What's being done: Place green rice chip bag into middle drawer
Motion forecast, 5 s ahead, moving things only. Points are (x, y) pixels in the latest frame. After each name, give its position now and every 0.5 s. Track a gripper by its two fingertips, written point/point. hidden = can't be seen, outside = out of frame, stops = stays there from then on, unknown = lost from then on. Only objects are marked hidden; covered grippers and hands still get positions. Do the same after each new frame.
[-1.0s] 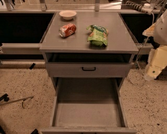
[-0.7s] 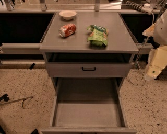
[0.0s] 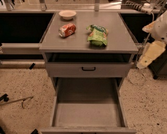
green rice chip bag: (98, 36) (98, 36) (98, 36) (98, 36) (98, 36) (97, 36) (96, 36) (97, 37) (99, 41) (100, 49) (102, 62)
robot gripper: (139, 67)/(143, 29) (128, 55)/(135, 25) (120, 50)/(126, 24) (108, 49)/(113, 25) (95, 49)/(100, 26) (91, 48)/(97, 27) (91, 45)/(96, 29) (93, 44)/(97, 30) (96, 40)/(99, 33) (99, 46)/(100, 40) (103, 55)/(103, 52)

